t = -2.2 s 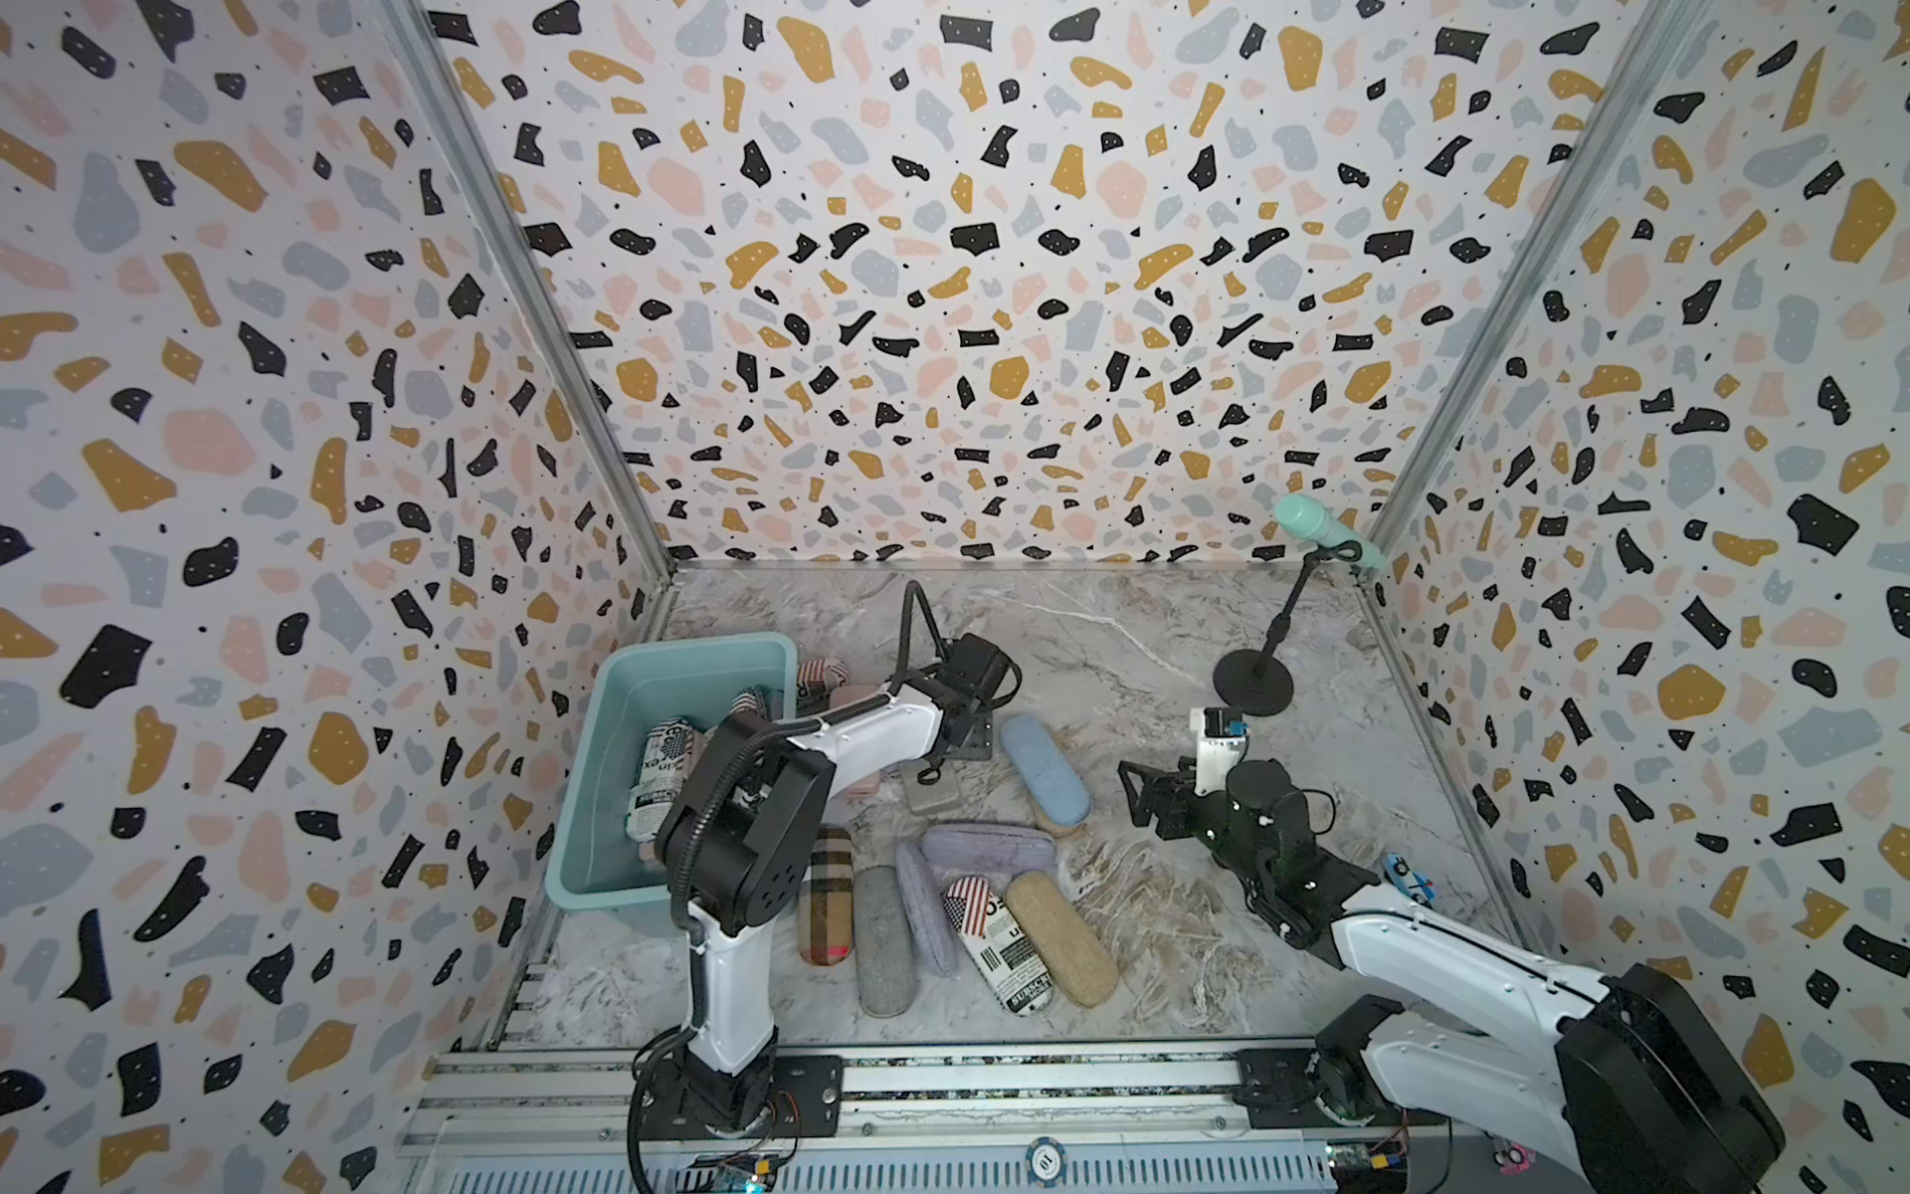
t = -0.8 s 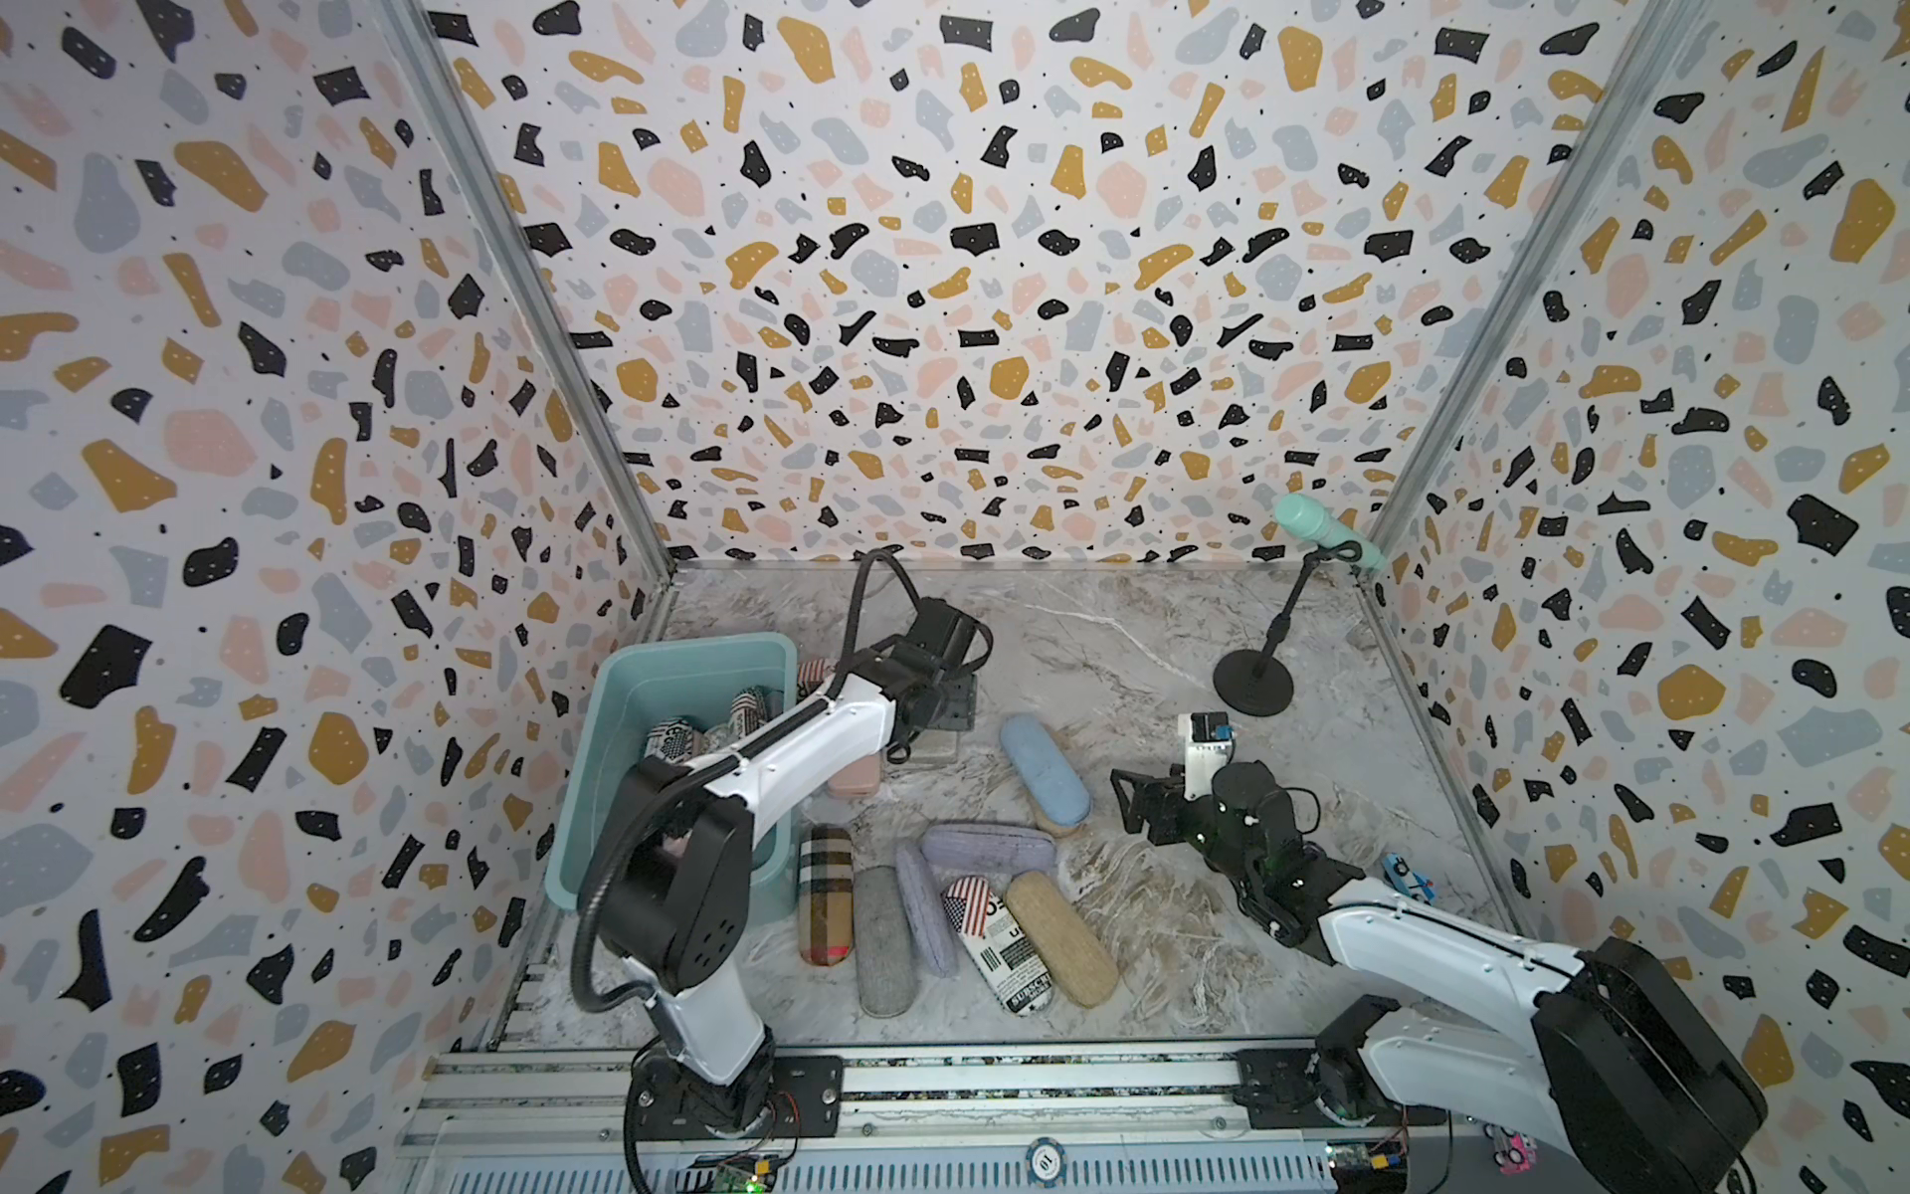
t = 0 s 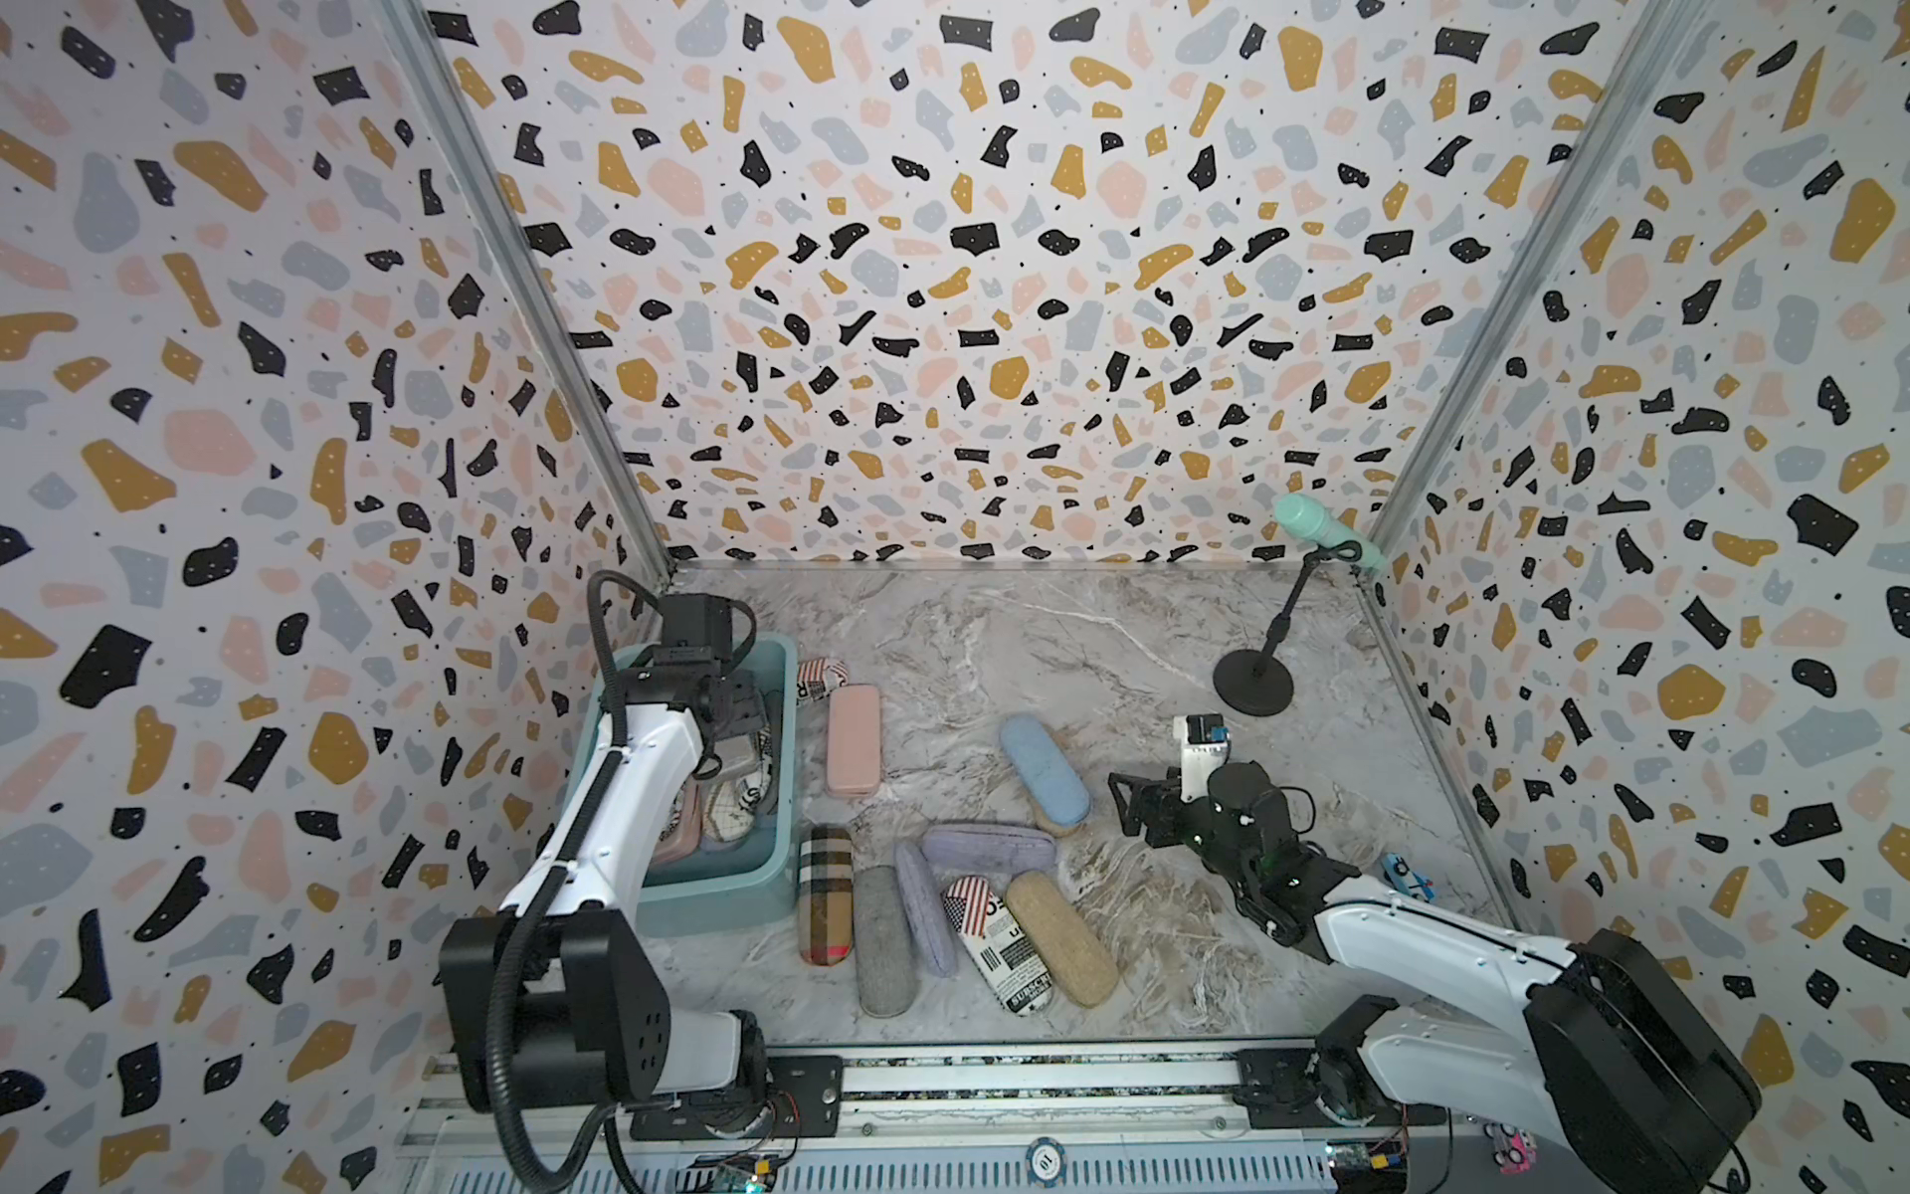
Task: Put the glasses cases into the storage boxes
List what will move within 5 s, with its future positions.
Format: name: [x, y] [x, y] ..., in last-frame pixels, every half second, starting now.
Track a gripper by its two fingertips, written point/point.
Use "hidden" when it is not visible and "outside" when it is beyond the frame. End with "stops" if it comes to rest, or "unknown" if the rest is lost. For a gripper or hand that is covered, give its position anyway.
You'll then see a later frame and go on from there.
pink glasses case: [854, 737] [854, 737] [854, 737] [854, 737] [854, 737] [854, 737] [855, 737] [863, 737] [871, 723] [892, 687] hidden
robot's left gripper: [682, 724]/[742, 708] [687, 724]/[750, 706] [697, 699]/[758, 679] [833, 675]/[893, 668] [840, 707]/[911, 705] [822, 730]/[894, 725] [817, 747]/[880, 742] [834, 747]/[883, 744] [852, 735]/[902, 736] [863, 668]/[918, 669] [798, 649]/[859, 644]

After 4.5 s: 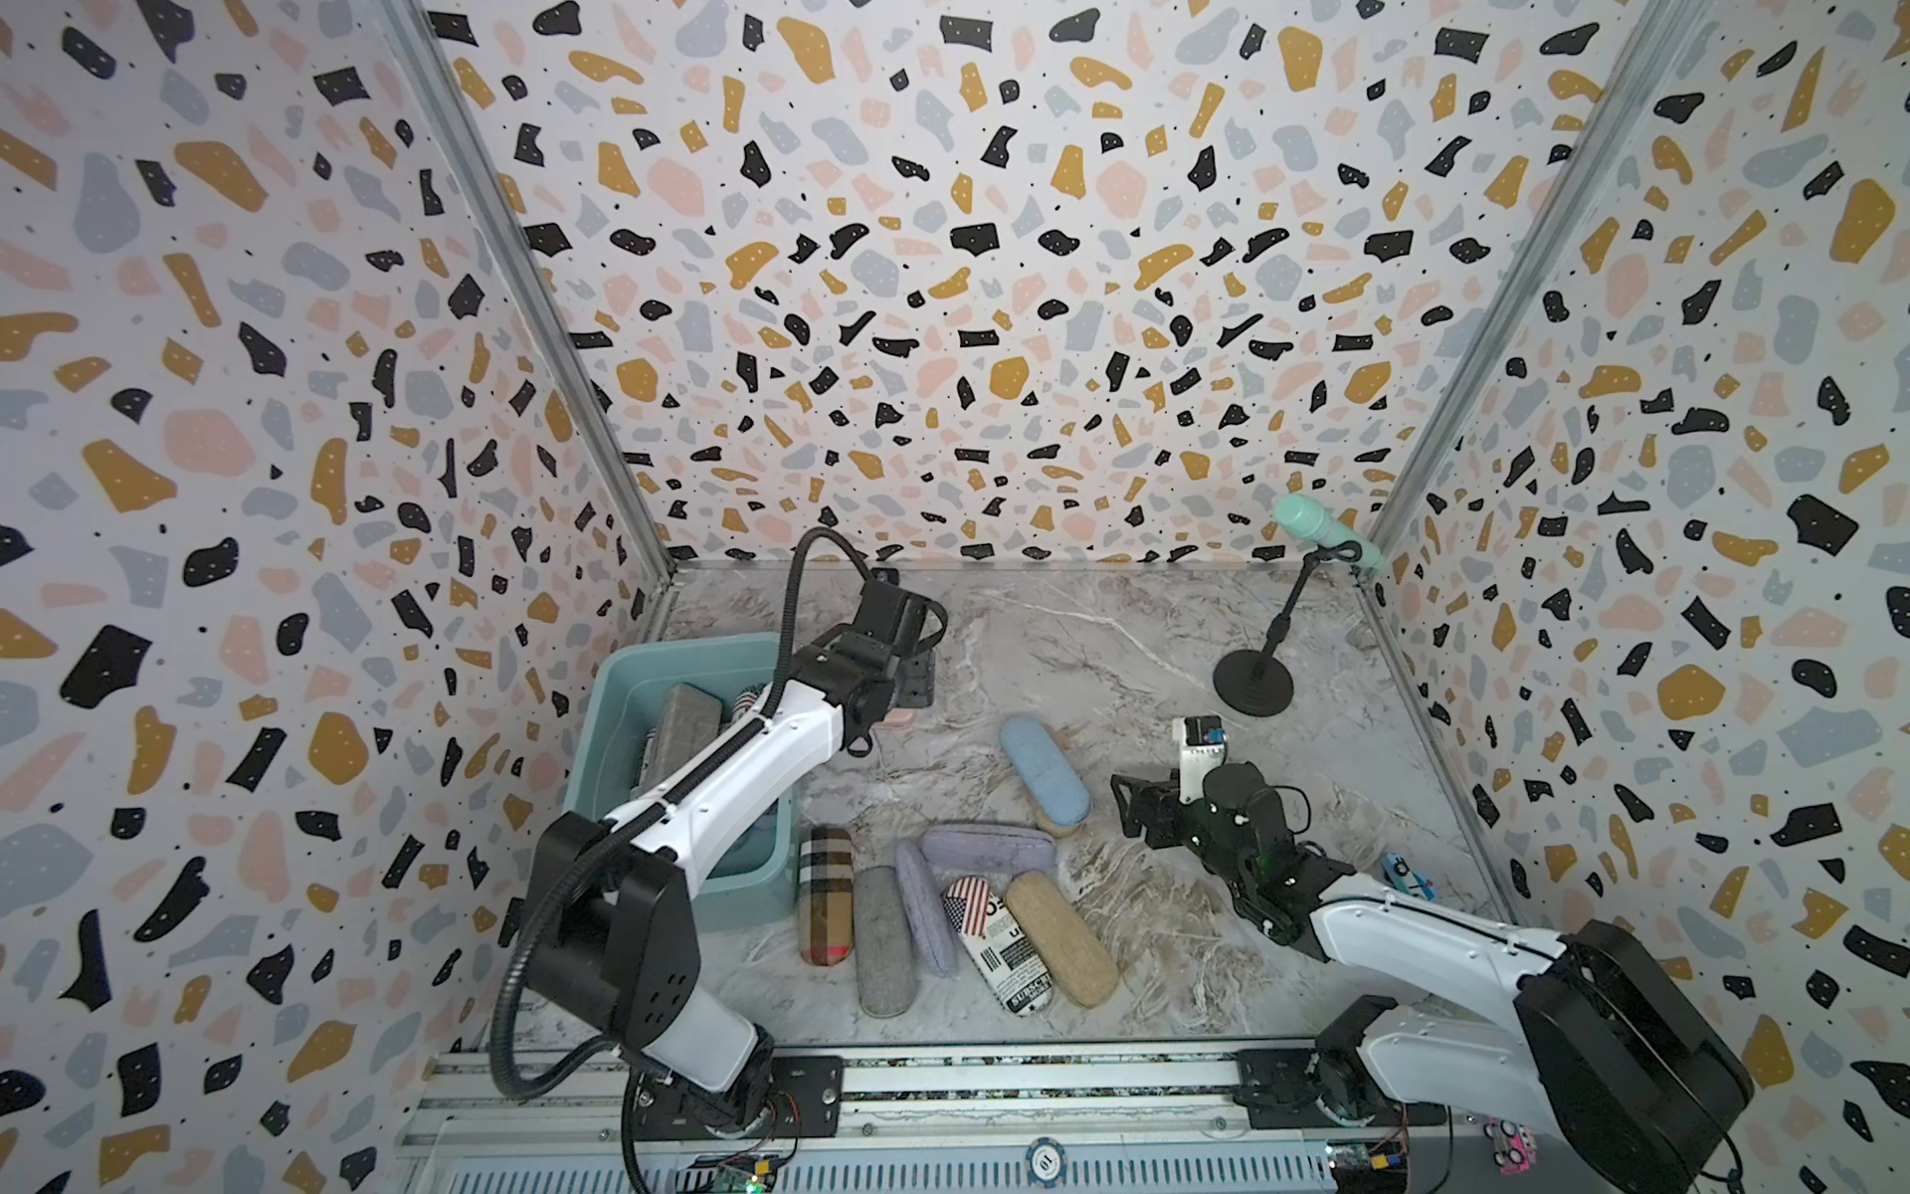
pink glasses case: [892, 687] hidden hidden [718, 745] [716, 737] [706, 734] [692, 722] hidden hidden hidden [677, 746]
robot's left gripper: [863, 668]/[918, 669] [798, 649]/[859, 644] [656, 714]/[716, 690] [677, 738]/[734, 712] [664, 693]/[731, 660] [762, 695]/[816, 674] [745, 725]/[799, 700] [724, 724]/[781, 699] [826, 659]/[879, 642] [831, 609]/[882, 580] [789, 617]/[824, 582]
robot's right gripper: [1113, 776]/[1167, 772] [1114, 776]/[1167, 771] [1114, 775]/[1167, 770] [1113, 775]/[1167, 770] [1113, 774]/[1167, 770] [1113, 775]/[1167, 770] [1113, 775]/[1167, 770] [1113, 775]/[1167, 771] [1067, 757]/[1114, 745] [1079, 772]/[1134, 759] [1094, 776]/[1146, 763]

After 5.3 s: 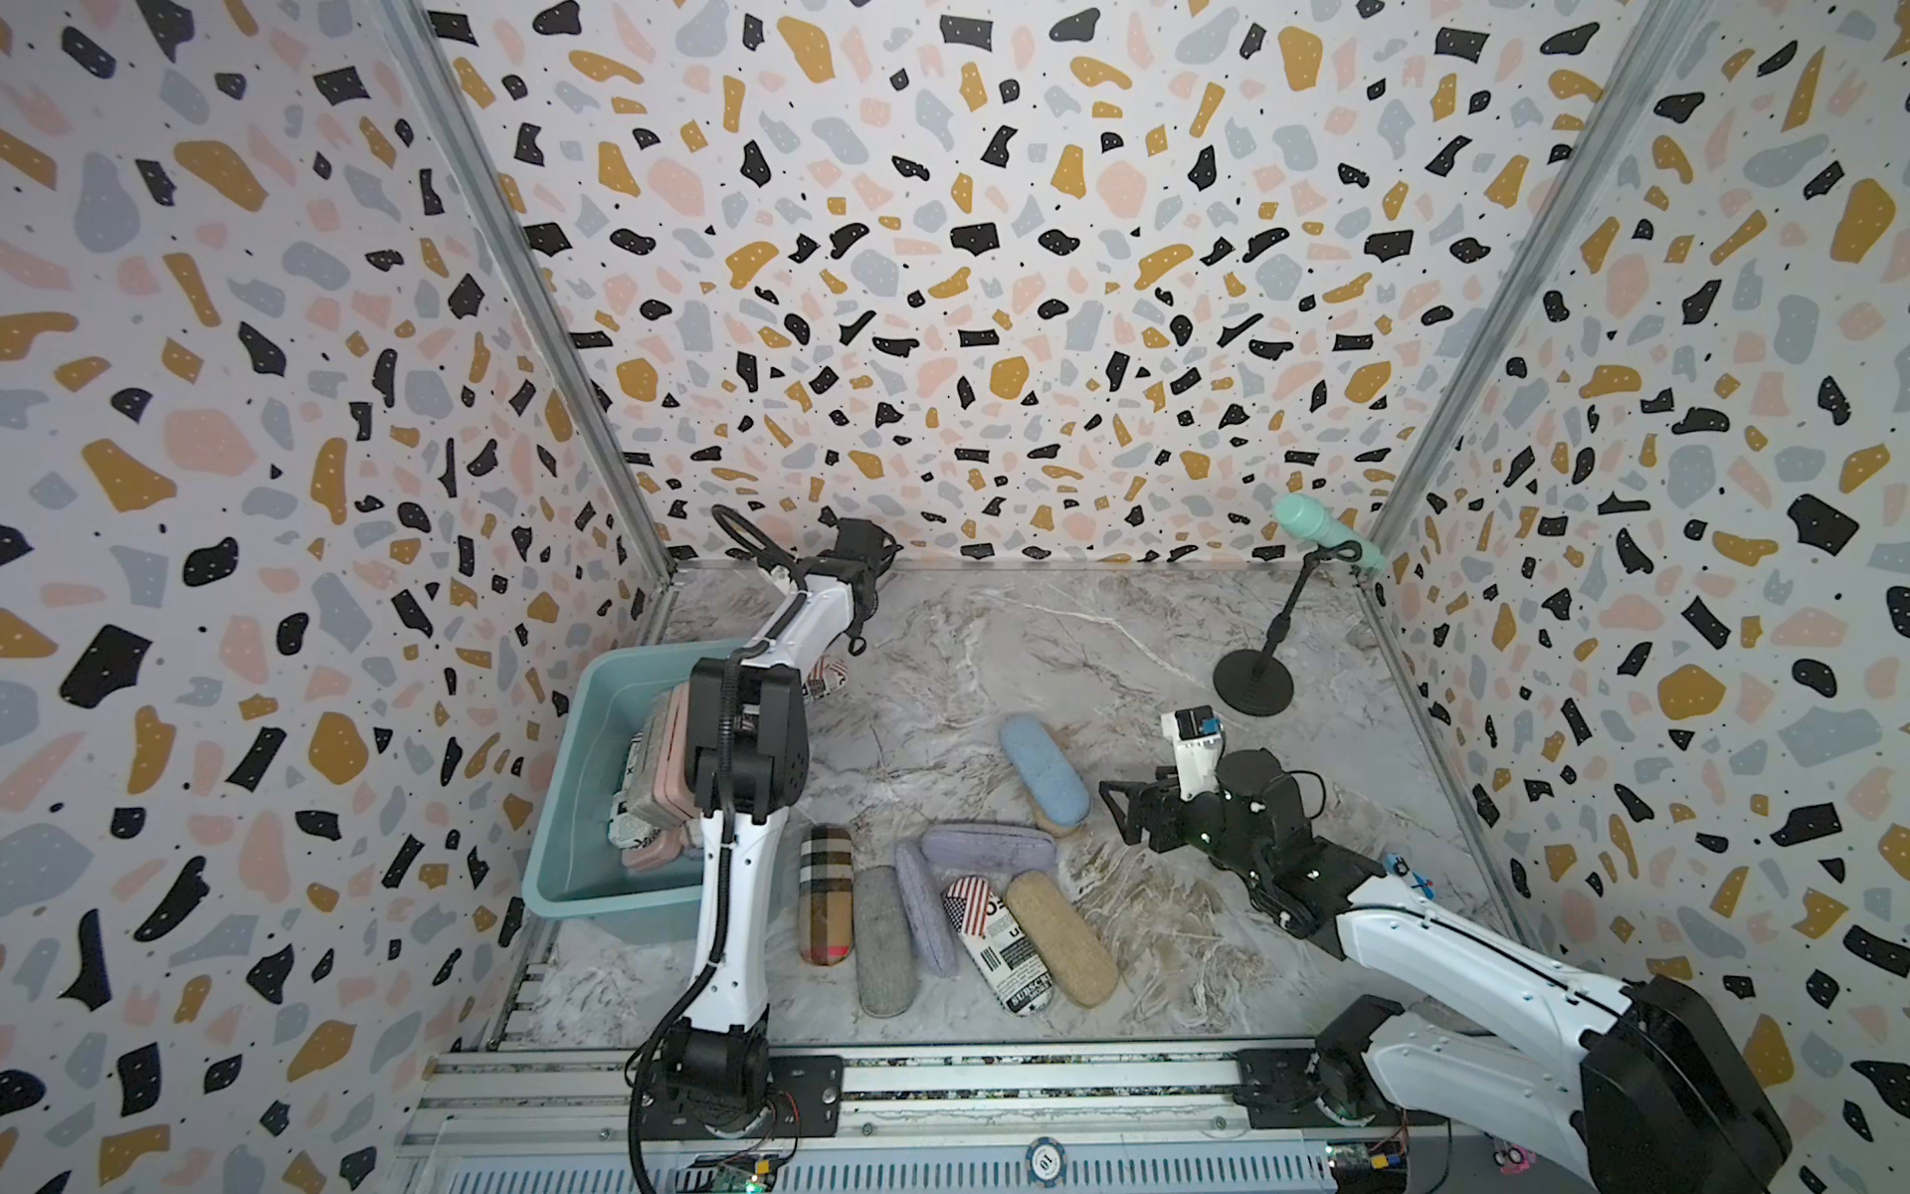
flag and newsprint glasses case: [806, 687] [812, 713] hidden hidden hidden hidden hidden hidden [885, 774] [866, 756] [856, 716]
robot's left gripper: [795, 640]/[827, 608] [815, 687]/[847, 658] [839, 718]/[882, 688] [802, 731]/[849, 698] [790, 734]/[831, 704] [790, 729]/[827, 704] [823, 730]/[860, 713] [862, 789]/[914, 780] [853, 757]/[925, 755] [850, 757]/[896, 755] [838, 698]/[886, 697]

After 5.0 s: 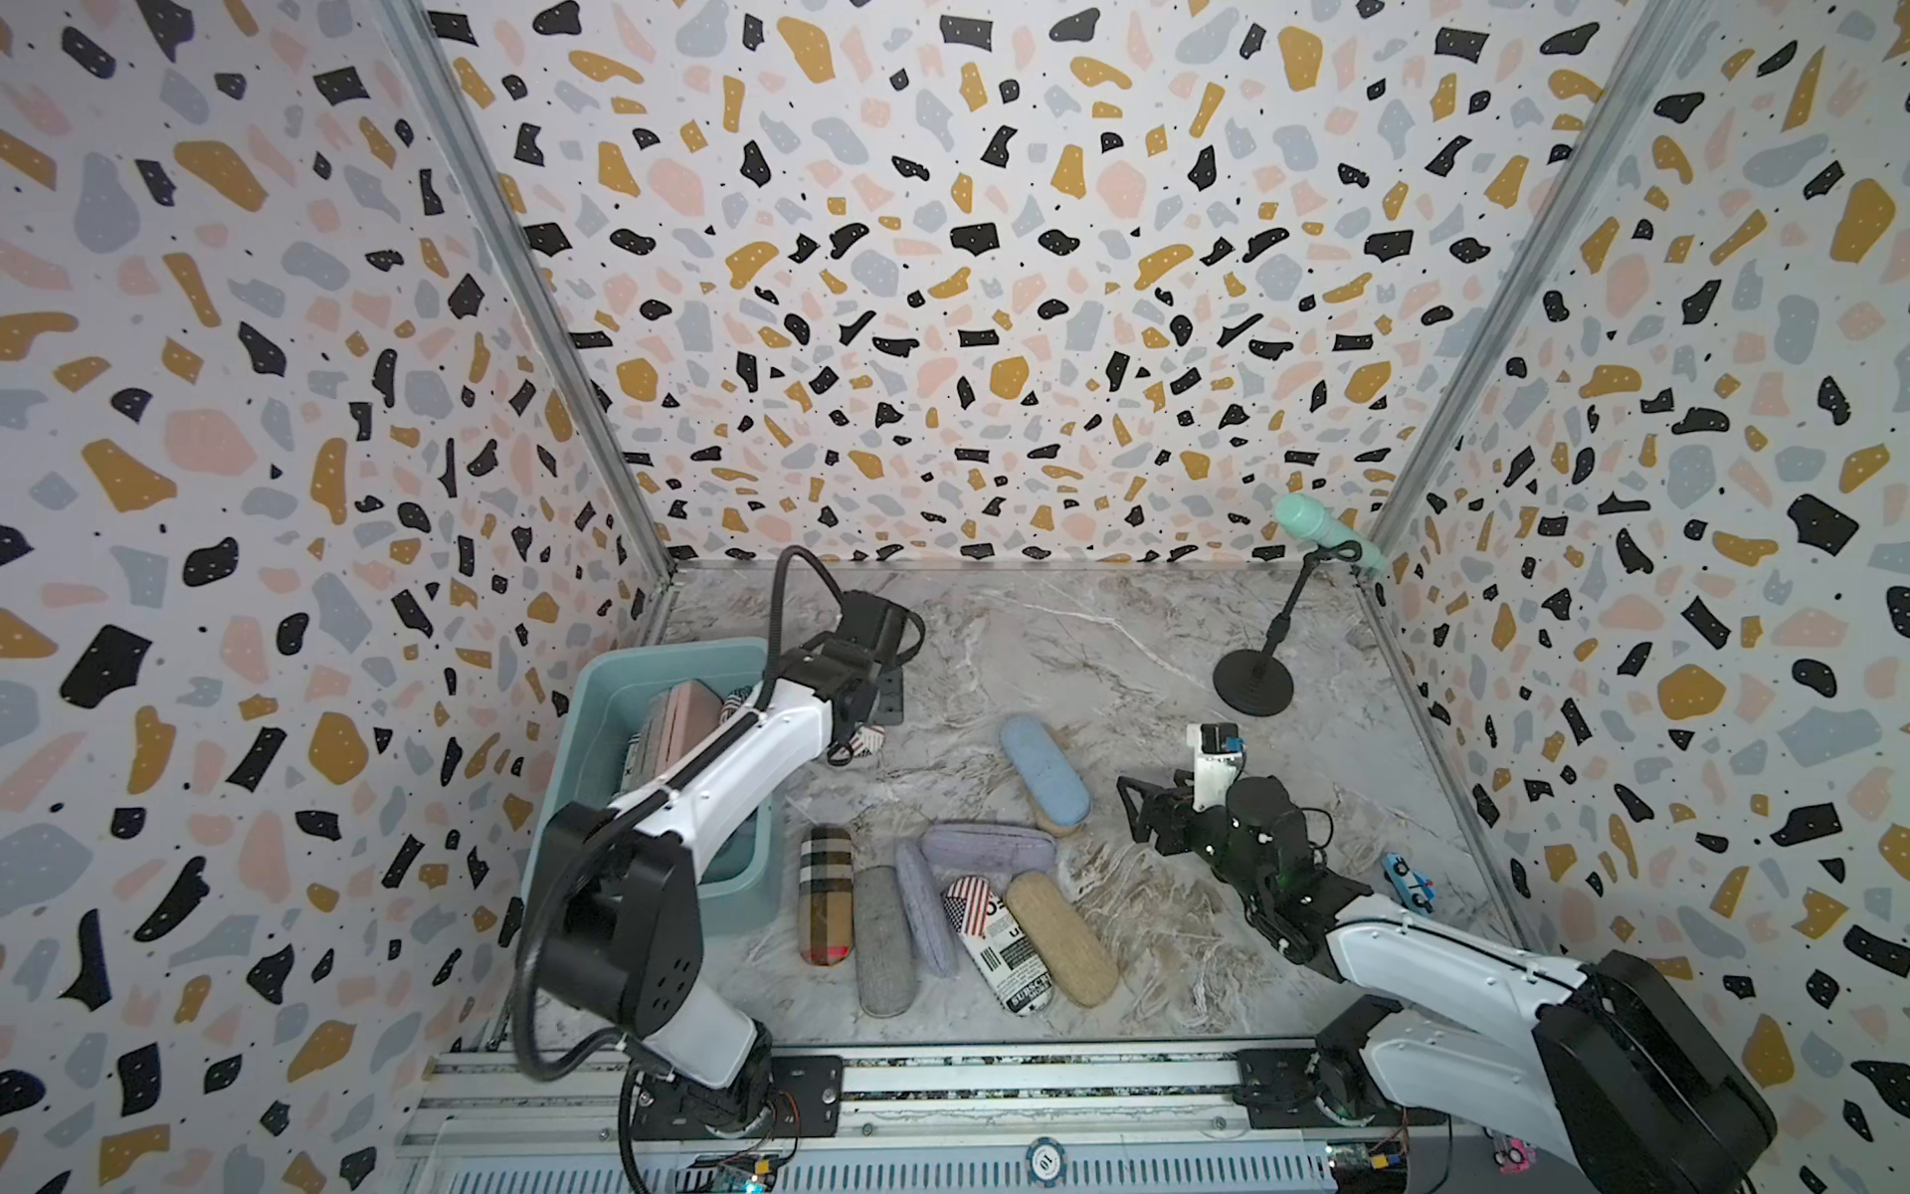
teal storage box: [660, 782] [660, 782] [660, 782] [660, 782] [660, 782] [657, 788] [701, 776] [719, 740] [737, 704] stops
grey rectangular glasses case: [654, 746] hidden hidden hidden hidden [651, 749] [681, 743] [706, 710] [731, 678] stops
pink glasses case: [681, 737] hidden hidden hidden hidden [668, 740] [701, 734] [725, 706] [749, 678] stops
flag and newsprint glasses case: [856, 716] hidden hidden hidden hidden [695, 722] [725, 716] [751, 687] [776, 657] stops
robot's left gripper: [838, 698]/[886, 697] [668, 684]/[724, 673] [653, 729]/[714, 723] [642, 704]/[718, 688] [698, 728]/[758, 711] [764, 747]/[813, 736] [808, 735]/[820, 734] [850, 695]/[860, 695] [836, 674]/[846, 676] [767, 641]/[830, 637] [824, 820]/[879, 819]

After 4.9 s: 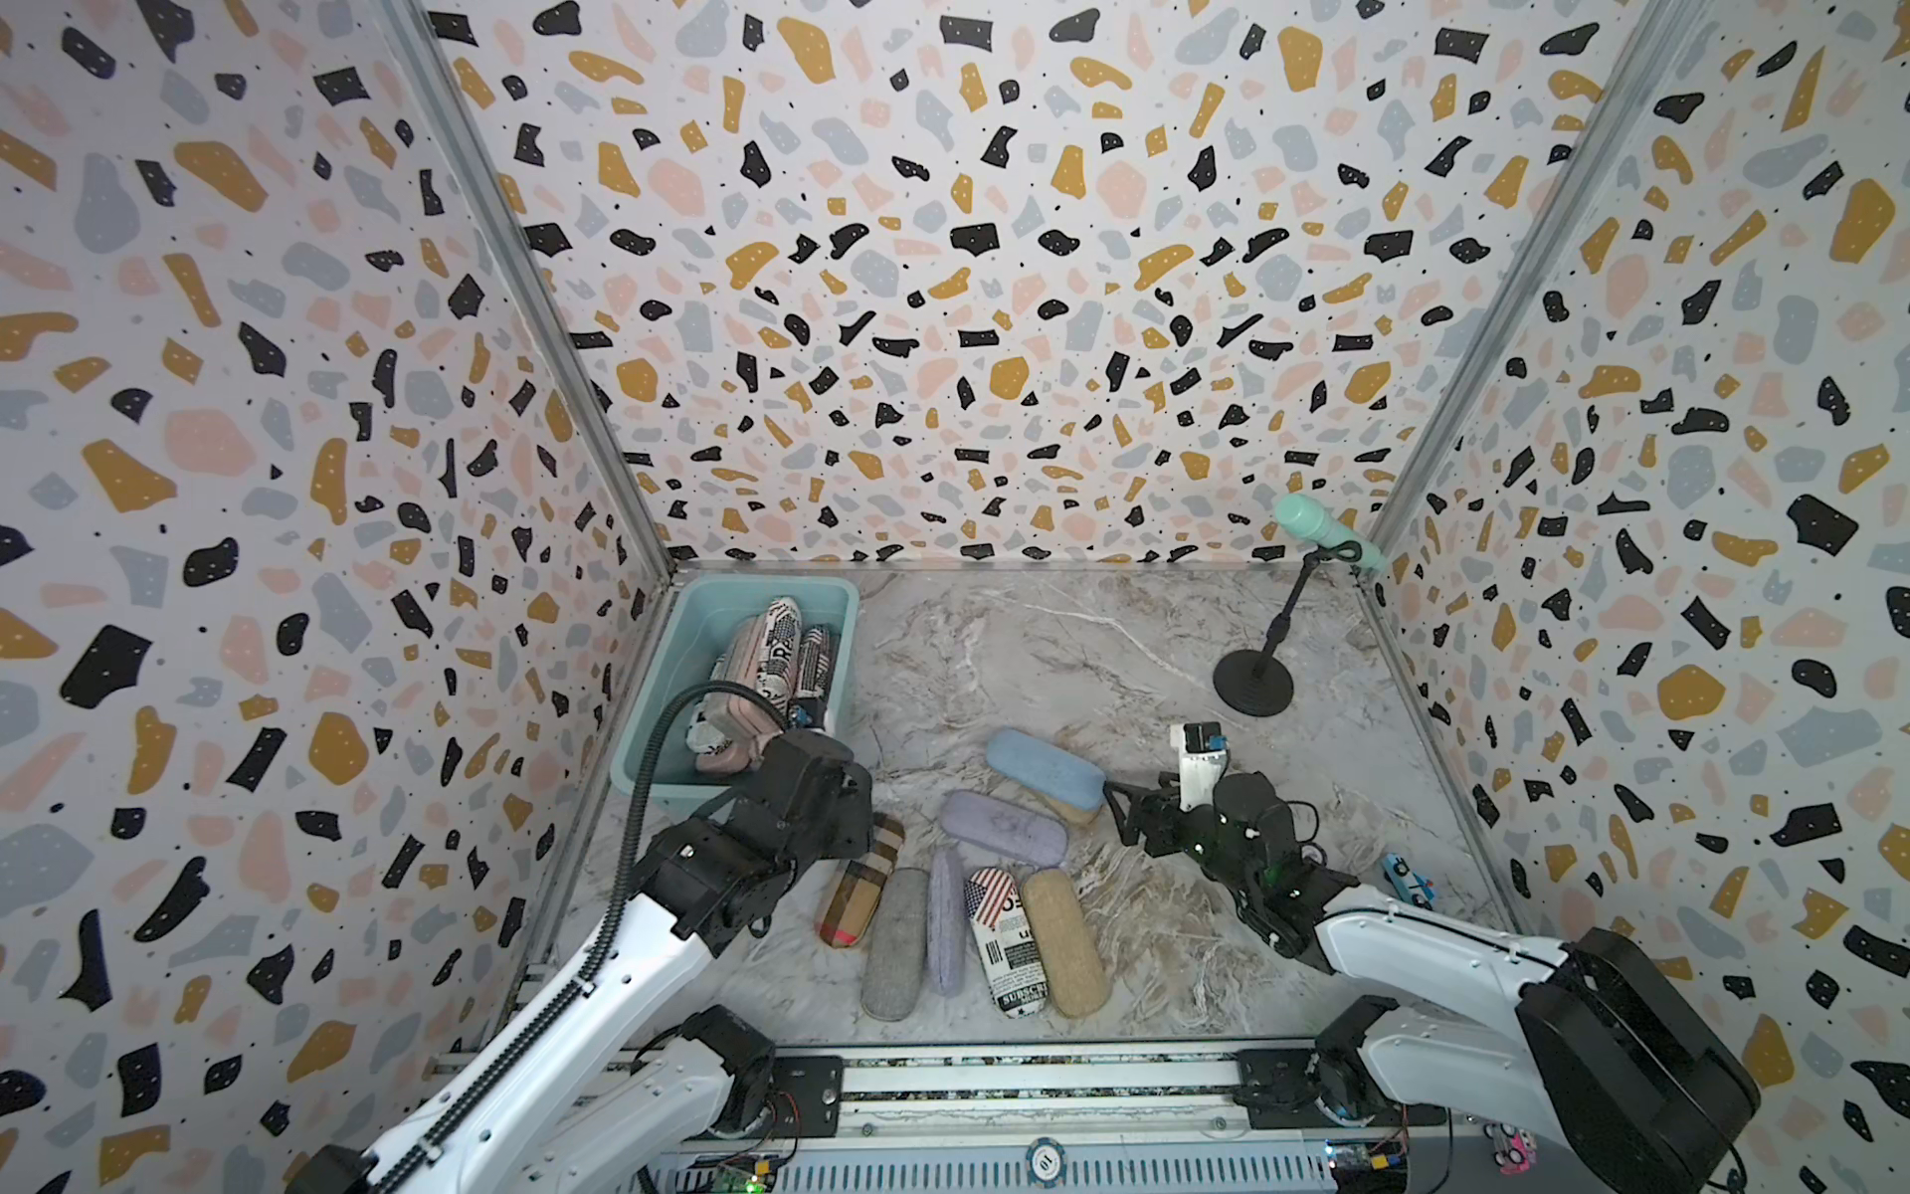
plaid glasses case: [859, 878] [862, 882] [865, 884] [871, 884] [910, 875] [913, 872] hidden hidden hidden hidden hidden
grey fabric glasses case: [895, 943] [895, 943] [895, 943] [895, 943] [931, 952] stops
slim lavender glasses case: [946, 919] [946, 919] [946, 919] [946, 919] [979, 928] stops
robot's left gripper: [812, 798]/[866, 796] [834, 868]/[891, 860] [824, 882]/[886, 867] [835, 880]/[894, 868] [875, 859]/[936, 853] [881, 860]/[928, 858] [893, 814]/[941, 816] [822, 706]/[877, 704] [668, 662]/[725, 649] [689, 655]/[738, 651] [682, 638]/[744, 634]
robot's right gripper: [1105, 783]/[1156, 775] [1104, 783]/[1156, 775] [1104, 782]/[1157, 773] [1104, 781]/[1157, 773] [1104, 781]/[1157, 773] [1105, 781]/[1156, 773] [1103, 781]/[1153, 772] [1070, 802]/[1105, 776] stops

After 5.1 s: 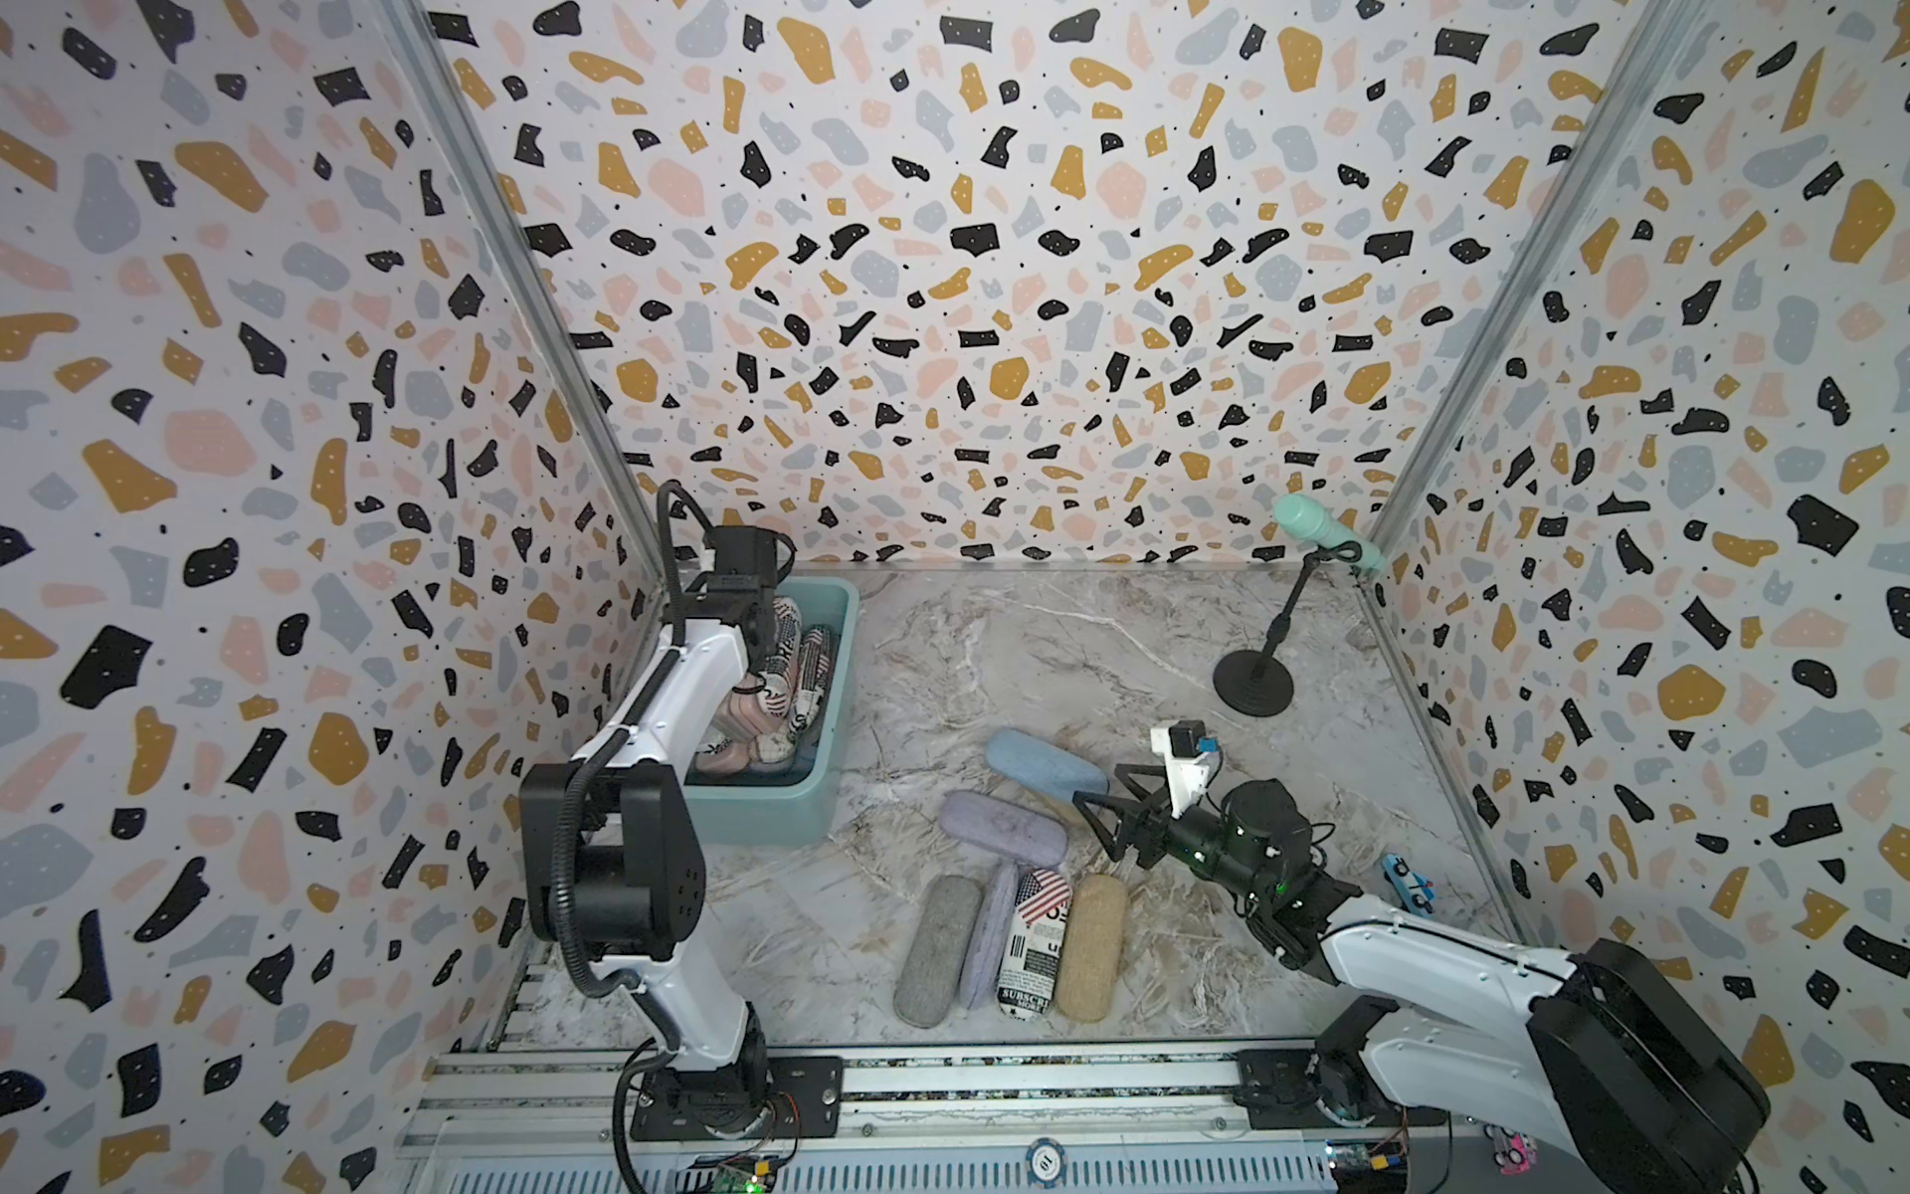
robot's left gripper: [679, 635]/[743, 631] [681, 592]/[730, 577] [768, 605]/[809, 596] [855, 683]/[897, 684] [914, 784]/[963, 793] [904, 917]/[956, 928] [911, 932]/[974, 940] [900, 944]/[957, 946] [879, 939]/[930, 935] [875, 941]/[942, 941] [875, 956]/[931, 956]
robot's right gripper: [1076, 795]/[1113, 770] [1076, 794]/[1114, 770] [1091, 787]/[1136, 769] [1097, 782]/[1145, 767] stops

